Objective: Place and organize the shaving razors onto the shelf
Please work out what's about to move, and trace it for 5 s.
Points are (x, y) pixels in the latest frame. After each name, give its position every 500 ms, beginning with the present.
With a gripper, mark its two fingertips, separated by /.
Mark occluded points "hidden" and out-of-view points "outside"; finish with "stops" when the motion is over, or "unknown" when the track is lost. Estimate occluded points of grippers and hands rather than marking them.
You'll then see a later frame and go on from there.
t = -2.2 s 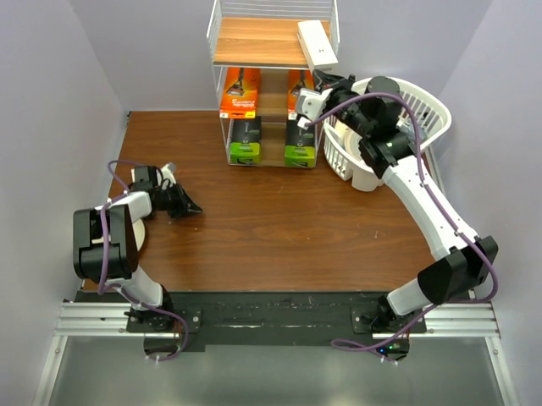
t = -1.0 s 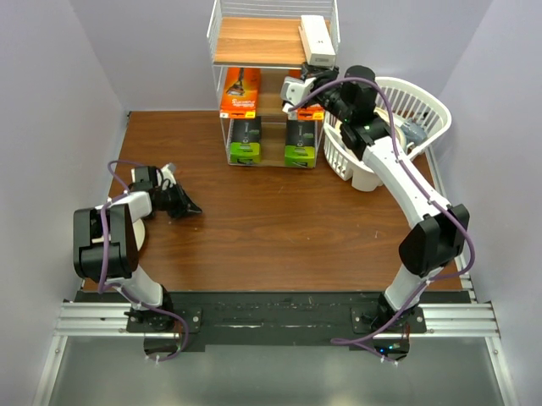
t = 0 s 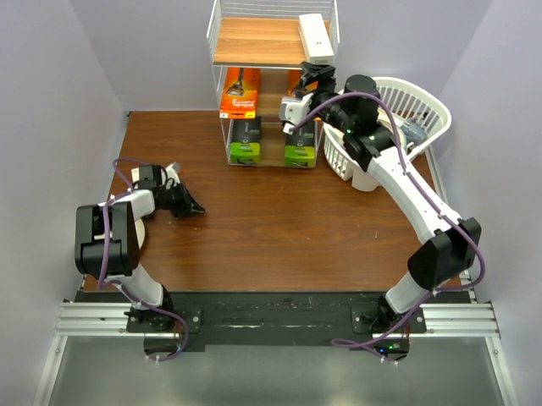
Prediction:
white razor box: (316, 40) (316, 39) (316, 39) (315, 37) (309, 37) (304, 37) (302, 36) (302, 38) (302, 39) (302, 43) (302, 43)
robot's left gripper: (204, 210)/(204, 210) (204, 211)/(204, 211) (207, 211)/(207, 211) (207, 211)/(207, 211) (207, 211)/(207, 211) (207, 211)/(207, 211) (207, 211)/(207, 211) (207, 211)/(207, 211) (207, 211)/(207, 211) (193, 199)/(205, 193) (165, 190)/(183, 184)
robot's right gripper: (296, 91)/(302, 64) (296, 89)/(301, 63) (303, 76)/(311, 49) (310, 65)/(317, 41) (309, 58)/(313, 46) (295, 62)/(298, 50) (291, 60)/(294, 47) (289, 61)/(292, 49) (287, 71)/(291, 46) (285, 110)/(294, 74) (288, 118)/(297, 104)

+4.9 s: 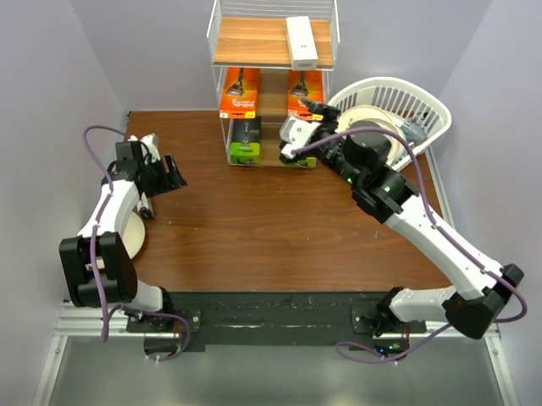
white razor box: (141, 194) (141, 194) (141, 194) (141, 194) (141, 194) (141, 194) (141, 194) (150, 192) (180, 189) (191, 201) (190, 201)
robot's left gripper: (167, 190)/(185, 184) (167, 197)/(185, 191) (168, 199)/(184, 193) (169, 201)/(185, 194) (168, 202)/(185, 195) (141, 201)/(166, 193) (122, 196)/(148, 189) (144, 201)/(154, 199) (175, 186)/(184, 190) (173, 194)/(194, 206) (169, 192)/(195, 204)
robot's right gripper: (285, 128)/(301, 99) (318, 52)/(318, 52) (309, 57)/(309, 57) (304, 60)/(304, 60) (296, 57)/(296, 57) (288, 124)/(307, 108) (286, 154)/(304, 141) (286, 158)/(304, 146) (287, 159)/(306, 147) (290, 159)/(309, 147) (251, 137)/(260, 108)

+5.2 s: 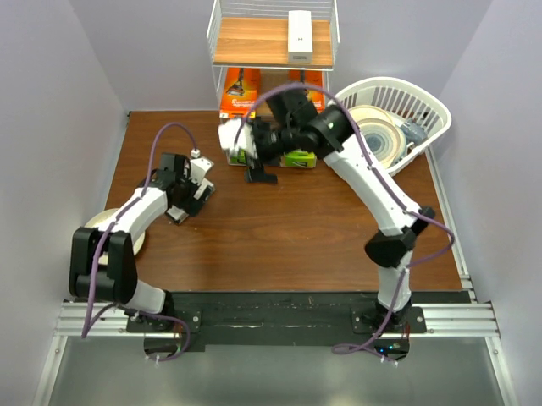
white razor box: (190, 201) (190, 193) (199, 195) (213, 211) (218, 224) (218, 224) (220, 224) (223, 223) (224, 222) (224, 222) (226, 211)
robot's left gripper: (173, 193)/(196, 208) (168, 185)/(187, 201) (179, 190)/(194, 199) (209, 207)/(203, 232) (178, 169)/(179, 170) (184, 222)/(184, 222) (196, 227)/(196, 227) (209, 199)/(209, 199) (202, 213)/(220, 217) (206, 229)/(225, 237) (207, 232)/(222, 238)
robot's right gripper: (249, 180)/(243, 145) (255, 211)/(244, 179) (269, 209)/(274, 176) (280, 204)/(291, 174) (273, 214)/(276, 208) (253, 229)/(253, 229) (243, 222)/(243, 222) (229, 235)/(229, 234) (252, 219)/(259, 210) (274, 213)/(284, 202) (281, 209)/(292, 198)

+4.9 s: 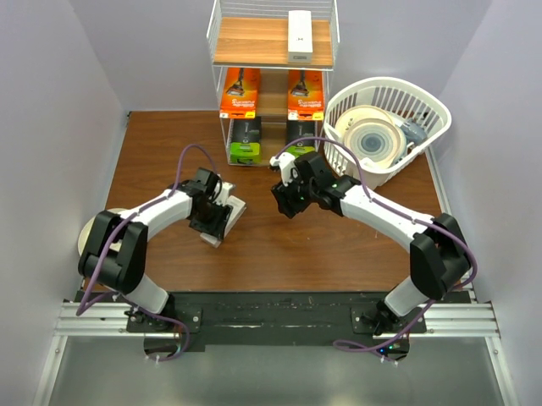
white razor box: (224, 221) (238, 167) (241, 54) (245, 33) (244, 24) (247, 25) (256, 33) stops
robot's left gripper: (207, 233)/(221, 238) (218, 181)/(234, 188) (224, 84)/(243, 92) (231, 55)/(251, 59) (233, 43)/(253, 46) (233, 41)/(257, 44) (234, 42)/(259, 46) (236, 44)/(257, 47) (236, 48)/(257, 49) stops
robot's right gripper: (280, 210)/(291, 199) (288, 207)/(299, 197) (291, 205)/(302, 194) (296, 209)/(308, 199) (302, 211)/(315, 201) (307, 211)/(320, 202) (307, 210)/(320, 201) (308, 213)/(322, 204) stops

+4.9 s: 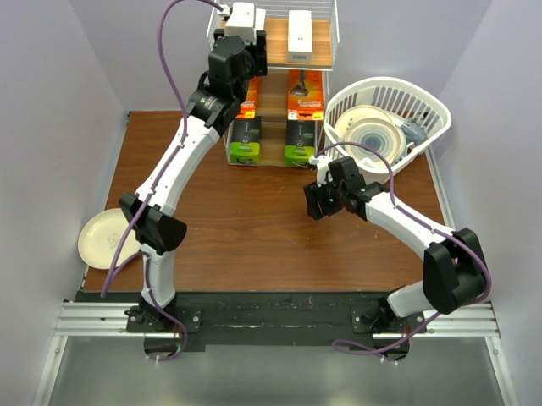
robot's left gripper: (238, 48)/(261, 49) (218, 32)/(250, 35) (211, 36)/(244, 39) (212, 36)/(246, 39) (203, 37)/(240, 37) (204, 31)/(243, 33) (222, 30)/(259, 38) (229, 39)/(265, 46) (230, 45)/(264, 51) (227, 49)/(257, 52) (223, 54)/(251, 54)

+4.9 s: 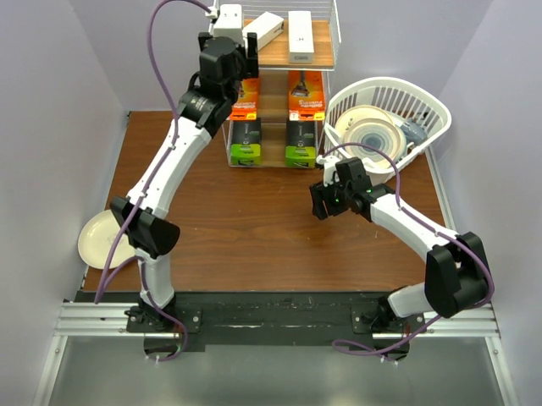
robot's left gripper: (222, 53)/(250, 53) (223, 60)/(258, 61) (206, 37)/(237, 47) (222, 22)/(254, 35) (232, 34)/(266, 42) (229, 43)/(264, 46) (231, 45)/(264, 48) (240, 58)/(272, 63) (234, 58)/(268, 62) (237, 62)/(271, 65) (240, 62)/(273, 65)

